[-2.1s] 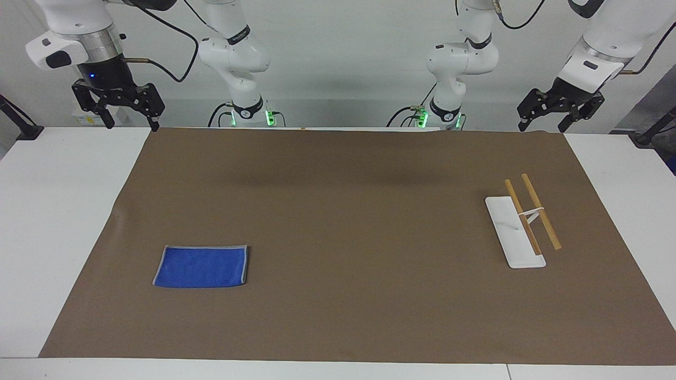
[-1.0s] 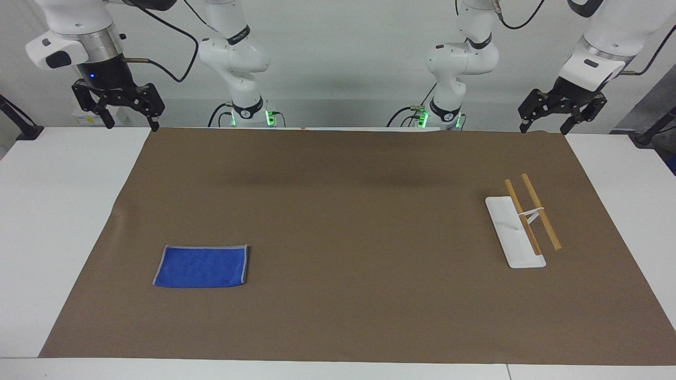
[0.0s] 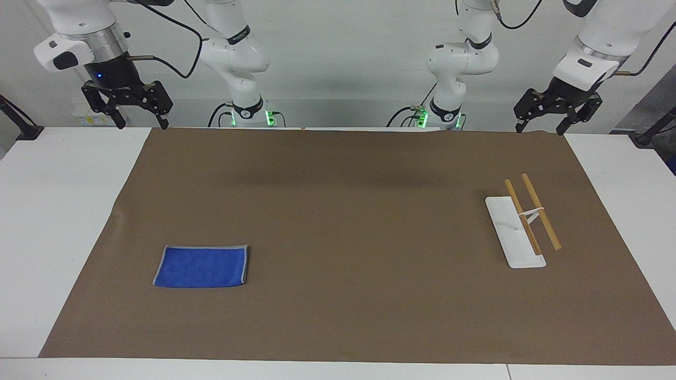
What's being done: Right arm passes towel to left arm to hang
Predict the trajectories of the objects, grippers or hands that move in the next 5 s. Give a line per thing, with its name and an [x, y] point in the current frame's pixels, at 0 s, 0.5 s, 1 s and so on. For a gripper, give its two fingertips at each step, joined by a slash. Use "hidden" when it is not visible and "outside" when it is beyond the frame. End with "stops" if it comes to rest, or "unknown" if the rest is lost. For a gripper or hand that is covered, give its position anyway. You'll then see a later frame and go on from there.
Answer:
robot's right gripper: [124, 127]/[164, 127] [124, 123]/[164, 124] [142, 141]/[179, 140] [135, 166]/[171, 167] [138, 206]/[172, 207] [143, 234]/[176, 235] [155, 251]/[185, 253] [155, 255]/[185, 257] [159, 258]/[183, 259] [162, 260]/[173, 261] [168, 260]/[169, 261]

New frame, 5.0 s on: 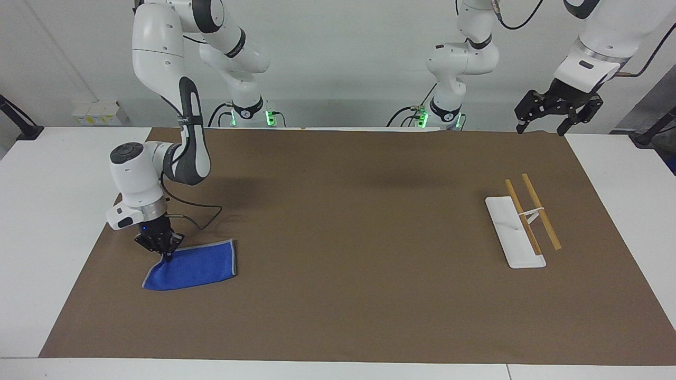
blue towel: [192, 266] [195, 267] [181, 263] [163, 233] [187, 206] [249, 183] [290, 162] [310, 147] [320, 151] [322, 155] [323, 156]
robot's left gripper: [522, 131]/[559, 132] [523, 131]/[560, 132] [523, 131]/[560, 132] [523, 131]/[560, 132] [523, 131]/[560, 132] [523, 131]/[560, 132] [523, 131]/[560, 132] [523, 131]/[560, 132] [522, 131]/[560, 132] [519, 131]/[557, 133] [496, 132]/[528, 132]
robot's right gripper: [168, 260]/[169, 261] [169, 259]/[170, 259] [159, 249]/[161, 249] [154, 217]/[155, 218] [178, 184]/[180, 184] [245, 161]/[246, 161] [288, 139]/[290, 139] [311, 125]/[312, 125] [322, 129]/[324, 129] stops

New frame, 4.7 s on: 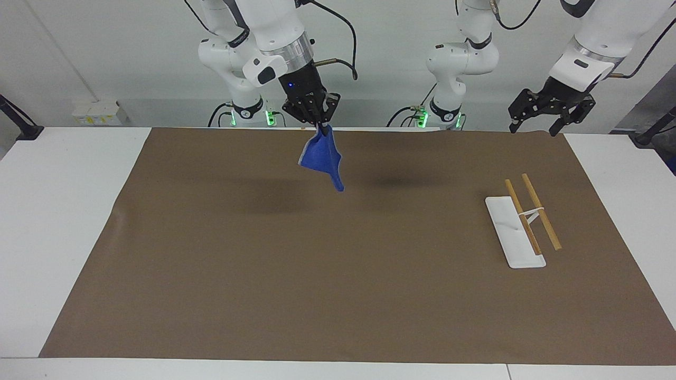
blue towel: [322, 156] [323, 155] [323, 155] [323, 155] [324, 155] [326, 155] [333, 154] stops
robot's left gripper: [514, 130]/[551, 133] [486, 135]/[512, 133] [440, 172]/[459, 160] [398, 185]/[420, 172] [373, 192]/[394, 178] [353, 190]/[376, 176] [343, 191]/[365, 177] [335, 179]/[358, 166] [336, 169]/[358, 159] [350, 172]/[366, 163] [357, 166]/[375, 144]
robot's right gripper: [324, 134]/[325, 134] [325, 133]/[327, 133] [325, 133]/[327, 133] [325, 133]/[327, 133] [326, 133]/[328, 133] [327, 133]/[329, 133] [335, 134]/[336, 134] stops

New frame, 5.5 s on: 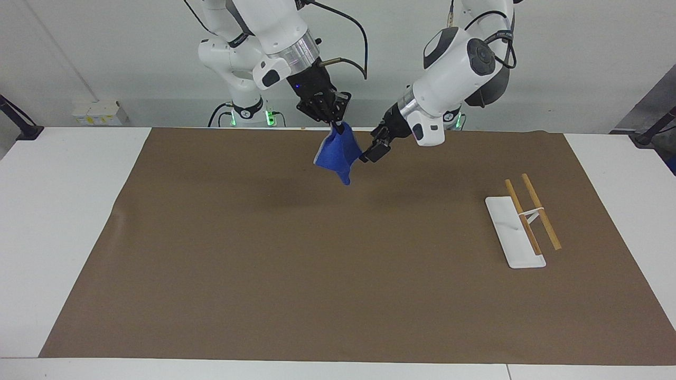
blue towel: [338, 152] [338, 153] [338, 153] [338, 153] [340, 154] [344, 157] [350, 160] [362, 166] [390, 185] [424, 196] [455, 195]
robot's left gripper: [363, 160]/[373, 137] [366, 162]/[366, 138] [361, 164]/[352, 138] [360, 168]/[345, 144] [365, 173]/[346, 150] [356, 169]/[350, 162] [361, 170]/[360, 169] [374, 172]/[373, 172] [392, 180]/[391, 179] [427, 192]/[427, 191] [468, 190]/[467, 189]
robot's right gripper: [340, 132]/[341, 132] [340, 132]/[341, 132] [340, 133]/[341, 133] [340, 133]/[341, 133] [340, 134]/[341, 133] [340, 134]/[341, 134] [340, 134]/[341, 134] [340, 134]/[343, 134] [327, 136]/[344, 136] [311, 142]/[333, 140] [268, 160]/[293, 153]

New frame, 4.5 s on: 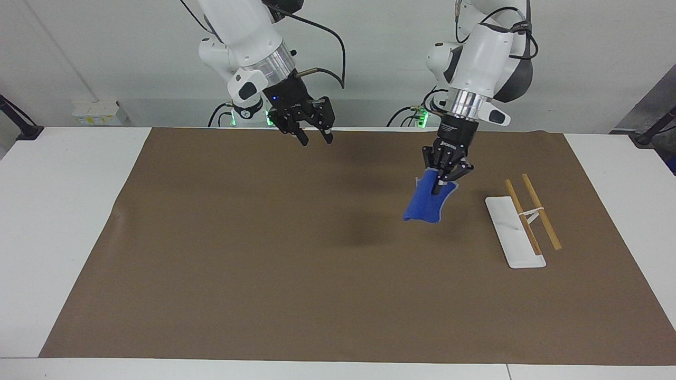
blue towel: [430, 197] [457, 195] [502, 199] [528, 202] [533, 203] [533, 205] [531, 207] [530, 209] [530, 211] [527, 215] [525, 217]
robot's left gripper: [433, 193]/[432, 193] [471, 190]/[470, 189] [529, 197]/[528, 197] [552, 197]/[551, 197] [555, 198]/[554, 198] [555, 200]/[554, 199] [550, 202]/[546, 201] [553, 201]/[550, 200] [559, 202]/[544, 198] [573, 196]/[540, 184] [560, 189]/[542, 169]
robot's right gripper: [308, 143]/[331, 141] [264, 162]/[289, 155] [214, 162]/[241, 161] [193, 153]/[224, 153] [168, 144]/[208, 142] [161, 141]/[200, 137] [160, 153]/[200, 149] stops

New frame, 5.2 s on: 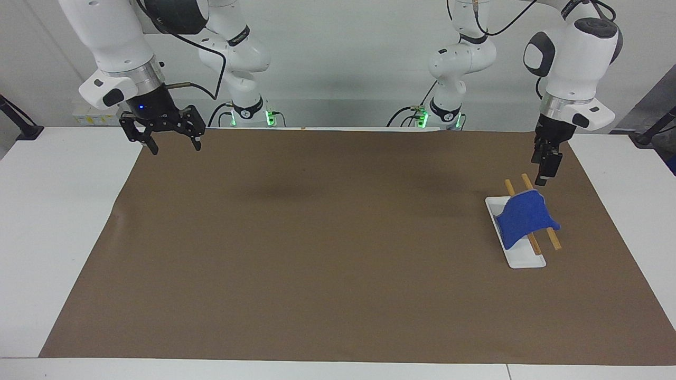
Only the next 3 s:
robot's left gripper: [541, 184]/[537, 163] [530, 175]/[547, 159] [525, 161]/[557, 154] [517, 132]/[557, 133] [514, 126]/[553, 128] stops

